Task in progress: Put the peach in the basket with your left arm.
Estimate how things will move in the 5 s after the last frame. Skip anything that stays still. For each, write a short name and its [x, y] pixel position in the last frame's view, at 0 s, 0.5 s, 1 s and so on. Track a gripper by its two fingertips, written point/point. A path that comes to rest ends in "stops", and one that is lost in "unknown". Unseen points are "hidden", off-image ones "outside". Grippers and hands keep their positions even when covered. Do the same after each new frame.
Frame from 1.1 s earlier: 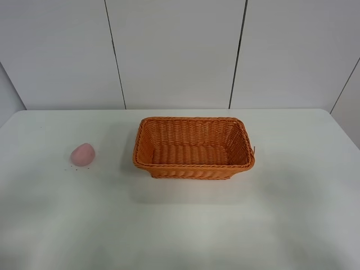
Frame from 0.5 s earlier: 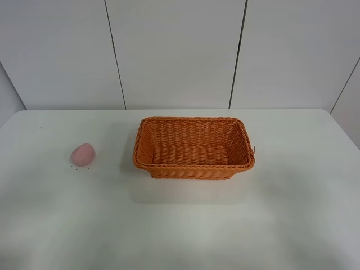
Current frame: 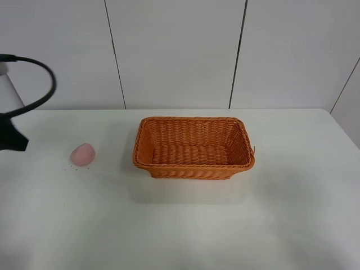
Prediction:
pink peach: [83, 155] [83, 155] [83, 155] [80, 153] [76, 149] [92, 111] [176, 130] [185, 153] [184, 157] stops
black gripper: outside [55, 134]/[83, 136] [66, 148]/[91, 150] [70, 149]/[88, 152] [72, 147]/[79, 151] [89, 108]/[95, 113] [175, 128]/[178, 133] [175, 143]/[196, 151] [171, 109]/[198, 116] [115, 100]/[140, 104] [65, 103]/[92, 103]

